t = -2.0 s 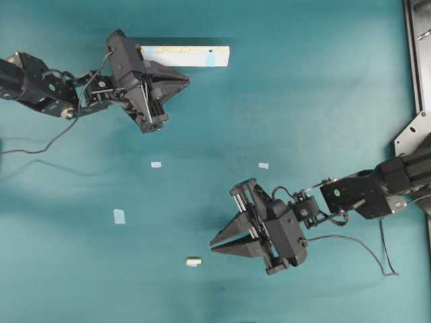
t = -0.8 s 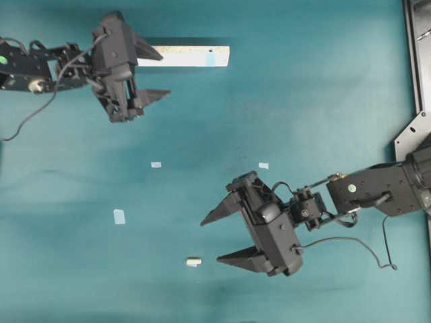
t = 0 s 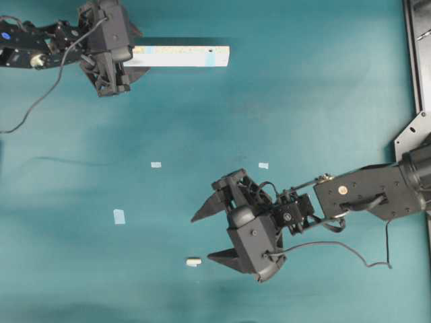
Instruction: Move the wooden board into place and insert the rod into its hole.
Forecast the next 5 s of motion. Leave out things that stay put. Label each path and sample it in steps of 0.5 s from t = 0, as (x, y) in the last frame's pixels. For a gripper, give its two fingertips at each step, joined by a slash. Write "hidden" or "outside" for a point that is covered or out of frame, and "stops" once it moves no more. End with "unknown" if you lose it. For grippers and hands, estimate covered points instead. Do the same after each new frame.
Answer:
white wooden board with holes: (169, 57) (169, 57) (169, 57) (181, 59) (194, 62) (223, 80) (265, 112) (292, 135) (291, 146) (294, 171) (295, 172)
robot's left gripper: (140, 30)/(150, 73) (142, 33)/(153, 74) (148, 36)/(157, 70) (152, 46)/(155, 58) (160, 45)/(162, 57) (197, 82)/(199, 95) (249, 107)/(249, 121) (268, 130)/(268, 144) (266, 138)/(265, 151) (275, 167)/(274, 180) (274, 155)/(274, 167)
robot's right gripper: (211, 265)/(194, 218) (207, 264)/(195, 216) (203, 265)/(193, 216) (203, 265)/(193, 216) (205, 264)/(195, 215) (210, 258)/(199, 207) (205, 260)/(194, 208) (199, 260)/(188, 207) stops

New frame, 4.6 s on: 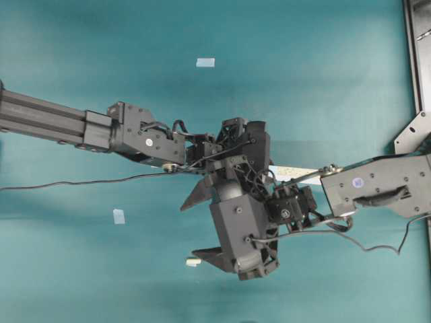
white wooden board with holes: (295, 175) (295, 171) (294, 167) (297, 160) stops
robot's left gripper: (275, 167)/(274, 180) (273, 149)/(274, 162) (273, 160)/(273, 172) (276, 154)/(276, 167) (275, 149)/(275, 189) (244, 148)/(243, 187) (251, 138)/(252, 177) (247, 138)/(249, 176) (245, 138)/(246, 176) stops
robot's right gripper: (196, 261)/(185, 206) (196, 262)/(185, 207) (196, 262)/(185, 207) (196, 262)/(185, 207) (196, 262)/(185, 207) (199, 260)/(189, 207) (210, 257)/(207, 204) (193, 275)/(198, 227) (183, 279)/(190, 233) (180, 278)/(188, 235) (181, 276)/(187, 243)

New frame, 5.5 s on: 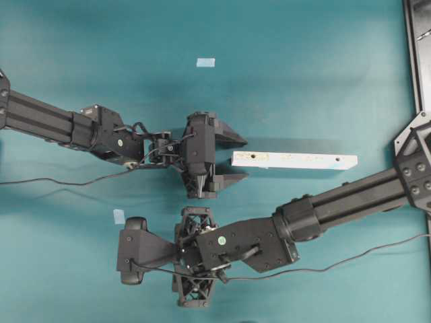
short wooden rod: hidden hidden hidden hidden hidden hidden (245, 153) (250, 147) (259, 139) (259, 148) (252, 151)
robot's left gripper: (244, 139)/(245, 178) (244, 141)/(245, 179) (244, 141)/(245, 179) (244, 144)/(245, 178) (244, 146)/(244, 179) (245, 146)/(245, 179) (245, 147)/(246, 179) (249, 155)/(249, 169) (252, 152)/(252, 165) stops
robot's right gripper: (179, 281)/(185, 251) (182, 275)/(186, 254) (185, 268)/(188, 259) (185, 267)/(186, 261) (173, 253)/(174, 247) (182, 213)/(183, 206) (232, 164)/(232, 158) (259, 139)/(259, 133) (262, 142)/(262, 136) (261, 151)/(261, 145) (254, 153)/(254, 148)

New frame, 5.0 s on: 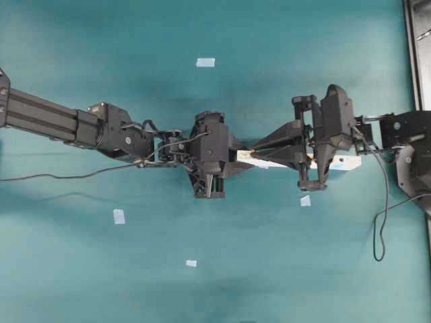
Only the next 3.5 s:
robot's right gripper: (254, 153)/(254, 148) (253, 155)/(253, 150) (253, 154)/(253, 149) (262, 155)/(262, 150) (261, 156)/(262, 151) (260, 157)/(261, 152) (260, 168)/(262, 134) (262, 162)/(264, 126)

